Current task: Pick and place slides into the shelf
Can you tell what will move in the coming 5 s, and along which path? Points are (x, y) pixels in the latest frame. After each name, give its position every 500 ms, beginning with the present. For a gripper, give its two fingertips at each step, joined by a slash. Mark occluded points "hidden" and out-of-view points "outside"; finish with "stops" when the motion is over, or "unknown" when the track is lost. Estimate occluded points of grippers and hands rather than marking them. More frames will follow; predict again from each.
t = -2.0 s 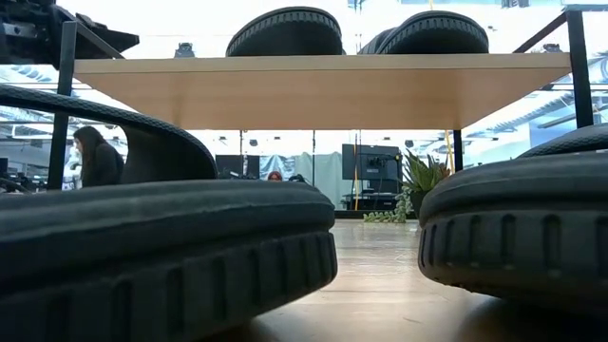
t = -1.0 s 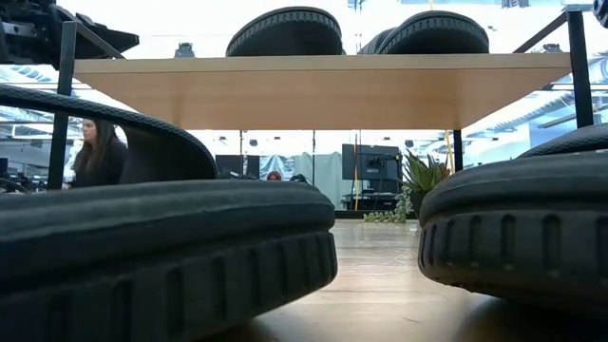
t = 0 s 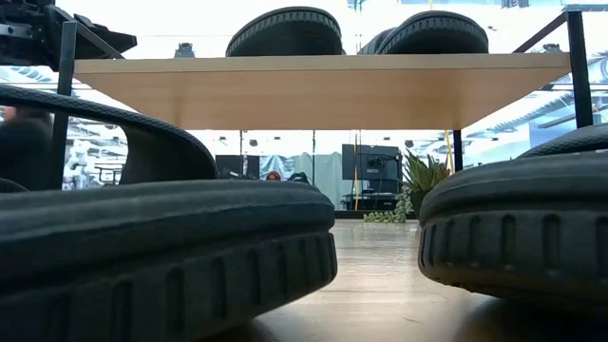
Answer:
black slide sandal: (524, 222) (524, 222) (524, 222) (524, 222) (522, 205) (537, 205) (561, 228) (566, 230) stops

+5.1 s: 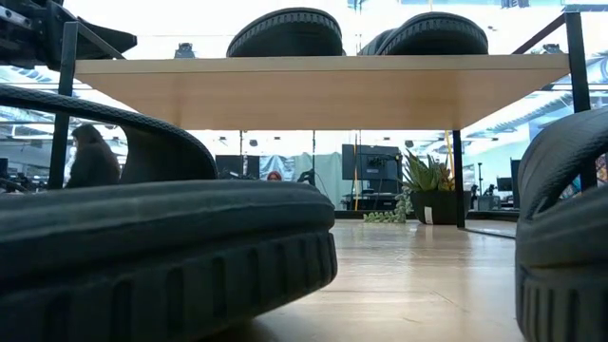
left gripper: (136, 40)/(105, 28) (137, 30)/(106, 22) (129, 43)/(101, 32) (106, 33)/(83, 24) outside outside outside outside outside outside outside

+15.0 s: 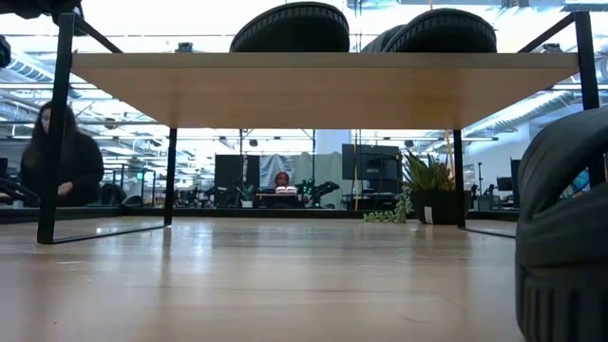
black slide sandal: hidden hidden (316, 116) (321, 148) (301, 173) (271, 197) (271, 224) (271, 224) (261, 222) (238, 217) (215, 212)
black slide sandal: (566, 230) (566, 230) (566, 230) (566, 230) (566, 230) (566, 230) (566, 230) (565, 230) (550, 230) (516, 230) (482, 229)
right gripper: outside outside outside (347, 105)/(366, 123) (326, 103)/(342, 119) (303, 90)/(318, 101) (304, 38)/(334, 52) (285, 32)/(321, 70) (275, 71)/(341, 129) (251, 79)/(391, 141) (226, 86)/(440, 154)

